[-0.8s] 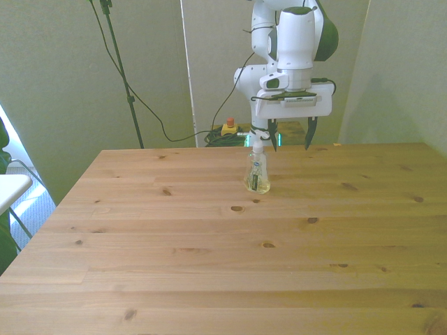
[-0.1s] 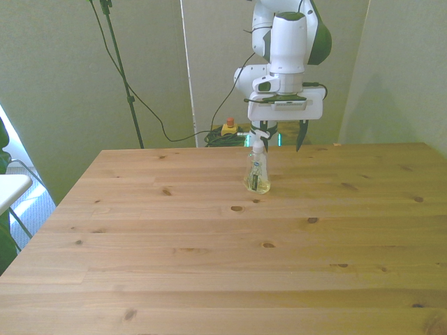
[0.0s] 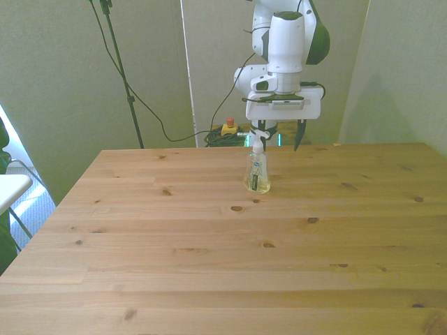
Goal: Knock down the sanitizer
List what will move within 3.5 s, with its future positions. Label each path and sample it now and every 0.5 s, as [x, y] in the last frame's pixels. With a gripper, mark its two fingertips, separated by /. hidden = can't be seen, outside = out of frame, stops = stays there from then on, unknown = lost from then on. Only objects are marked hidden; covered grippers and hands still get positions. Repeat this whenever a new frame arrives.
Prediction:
clear sanitizer pump bottle: [257, 169] [257, 169] [257, 169] [257, 169] [263, 207] [266, 213] stops
robot gripper: [265, 151]/[295, 151] [259, 150]/[281, 150] [262, 151]/[270, 151] [258, 159]/[261, 159] [246, 167]/[248, 167] [242, 167]/[244, 167] [238, 169]/[240, 169] [237, 168]/[247, 168]

